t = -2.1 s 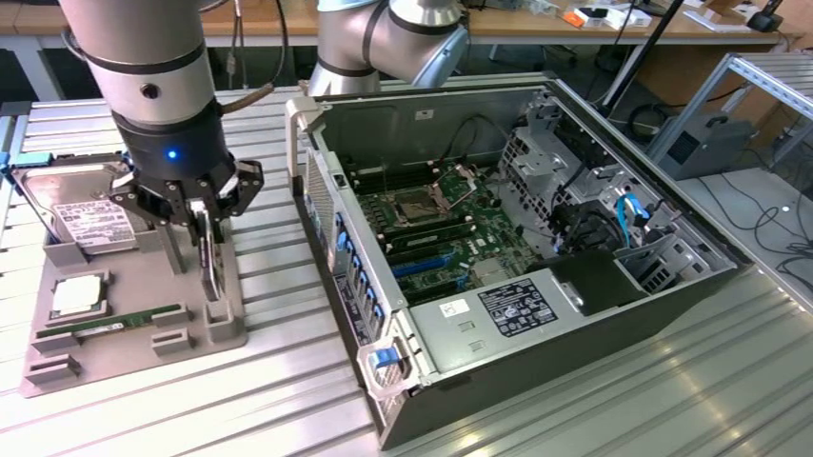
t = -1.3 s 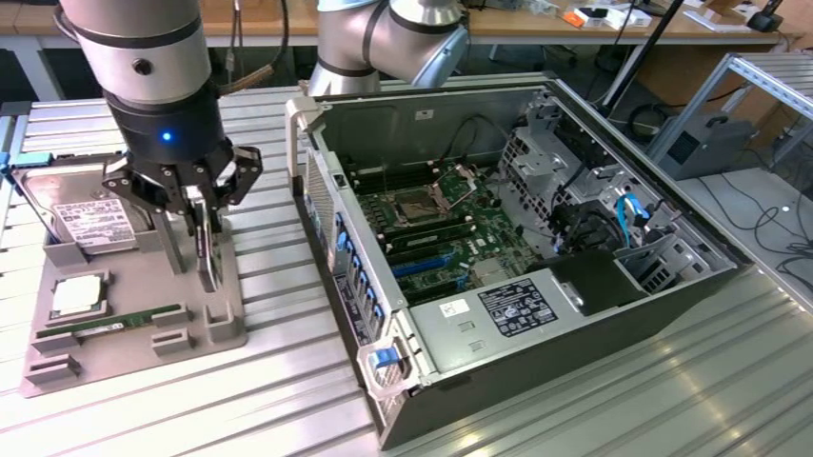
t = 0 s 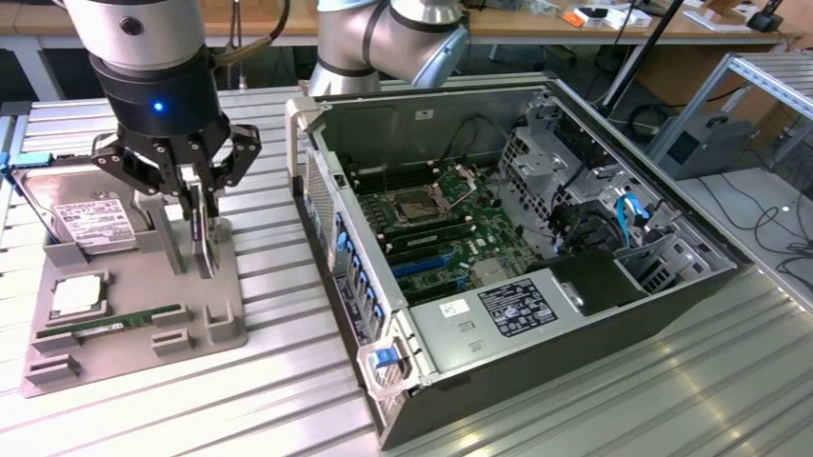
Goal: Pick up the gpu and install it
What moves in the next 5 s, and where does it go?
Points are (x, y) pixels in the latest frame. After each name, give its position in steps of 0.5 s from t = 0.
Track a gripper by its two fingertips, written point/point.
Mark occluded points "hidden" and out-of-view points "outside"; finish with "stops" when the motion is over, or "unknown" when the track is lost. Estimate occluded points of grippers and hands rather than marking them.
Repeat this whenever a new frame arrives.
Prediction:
graphics card: (203, 231) (202, 226) (201, 223) (201, 220) (200, 216) (199, 212) (199, 209) (198, 206) (198, 202) (198, 199) (196, 194)
gripper: (299, 192)/(283, 194) (299, 188)/(283, 189) (298, 184)/(282, 185) (298, 181)/(282, 182) (298, 178)/(282, 179) (298, 174)/(281, 175) (298, 172)/(281, 173) (297, 169)/(281, 170) (298, 166)/(281, 167) (298, 163)/(281, 164) (297, 159)/(280, 160)

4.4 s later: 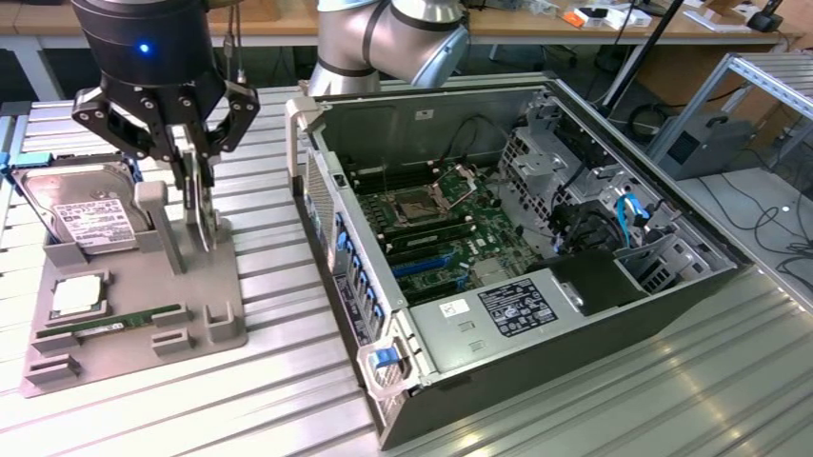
graphics card: (198, 201) (197, 195) (195, 188) (193, 180) (191, 172) (190, 163) (188, 155) (187, 149) (187, 143) (197, 142) (206, 140)
gripper: (298, 164)/(281, 165) (297, 160)/(280, 161) (297, 154)/(280, 156) (297, 148)/(279, 149) (296, 142)/(279, 143) (296, 134)/(278, 135) (295, 124)/(277, 124) (294, 114)/(276, 115) (294, 111)/(275, 112) (298, 111)/(279, 112) (307, 110)/(289, 111)

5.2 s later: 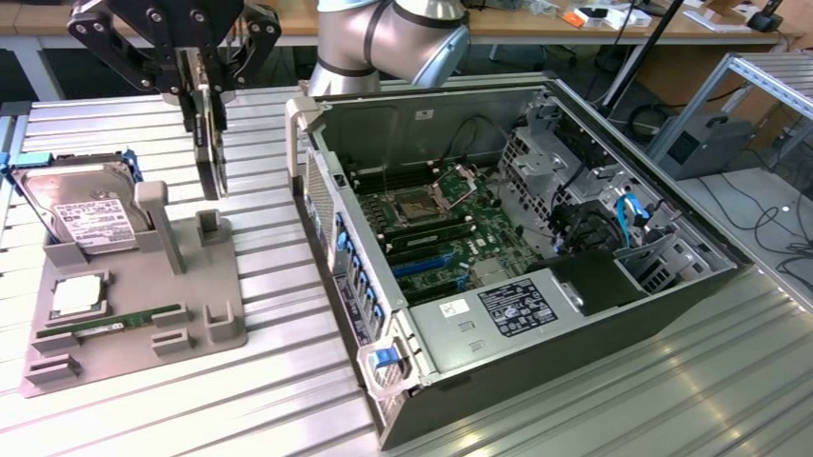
graphics card: (210, 140) (220, 138) (230, 136) (240, 135) (250, 133) (260, 132) (271, 131) (282, 129) (293, 128) (306, 126) (320, 124)
gripper: (314, 110)/(295, 111) (323, 110)/(305, 110) (331, 109)/(313, 110) (341, 109)/(323, 109) (347, 109)/(329, 109) (355, 108)/(338, 109) (366, 108)/(349, 108) (373, 107)/(356, 108) (381, 107)/(364, 107) (397, 106)/(381, 107) (407, 106)/(390, 106)

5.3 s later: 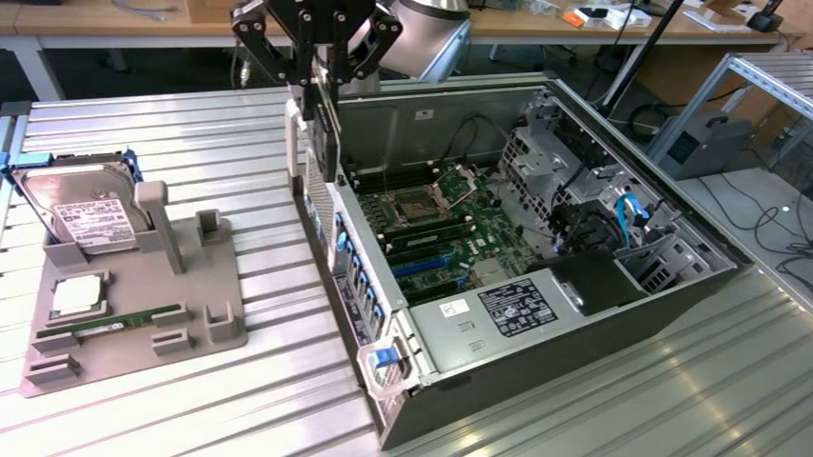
graphics card: (325, 124) (336, 123) (345, 123) (353, 122) (360, 121) (367, 121) (373, 120) (380, 119) (386, 119) (392, 119) (397, 118)
gripper: (410, 106)/(394, 106) (417, 105)/(401, 106) (424, 105)/(408, 105) (431, 104)/(415, 105) (438, 104)/(423, 105) (445, 104)/(430, 104) (452, 104)/(436, 104) (457, 103)/(441, 104) (463, 103)/(447, 104) (469, 103)/(454, 103) (473, 103)/(458, 103)

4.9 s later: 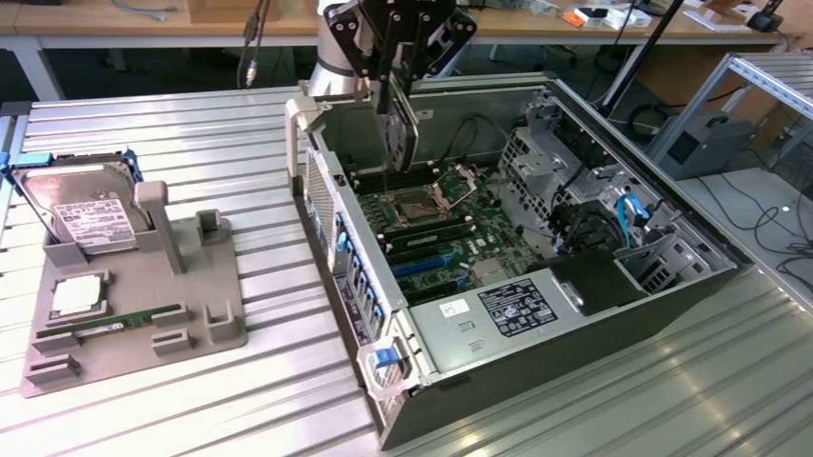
graphics card: (396, 118) (401, 118) (406, 117) (410, 117) (416, 117) (422, 117) (430, 118) (443, 122) (457, 126) (471, 129) (490, 134)
gripper: (473, 103)/(458, 103) (477, 102)/(462, 103) (481, 102)/(466, 103) (484, 102)/(470, 103) (491, 102)/(476, 103) (495, 102)/(480, 102) (501, 102)/(486, 102) (510, 103)/(495, 103) (527, 108)/(513, 109) (543, 118)/(530, 118) (564, 129)/(551, 130)

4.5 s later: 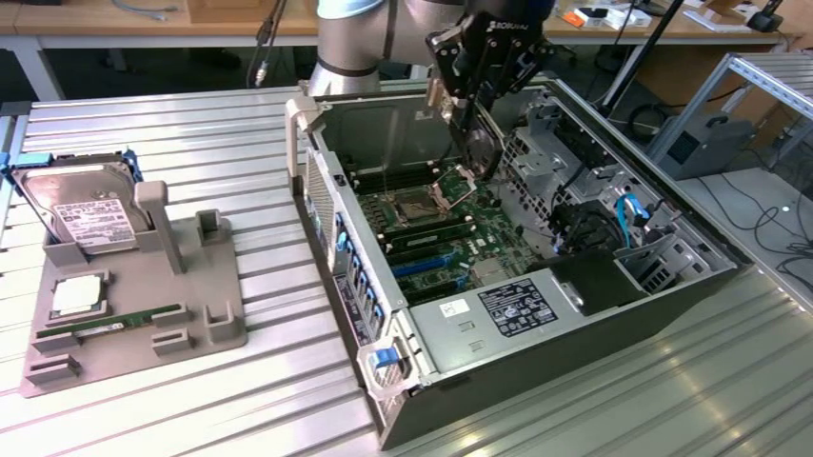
graphics card: (471, 129) (490, 134) (509, 138) (527, 142) stops
gripper: (543, 118)/(530, 118) (564, 129)/(551, 130) (583, 136)/(569, 137) (603, 141)/(590, 142) (609, 141)/(597, 142) stops

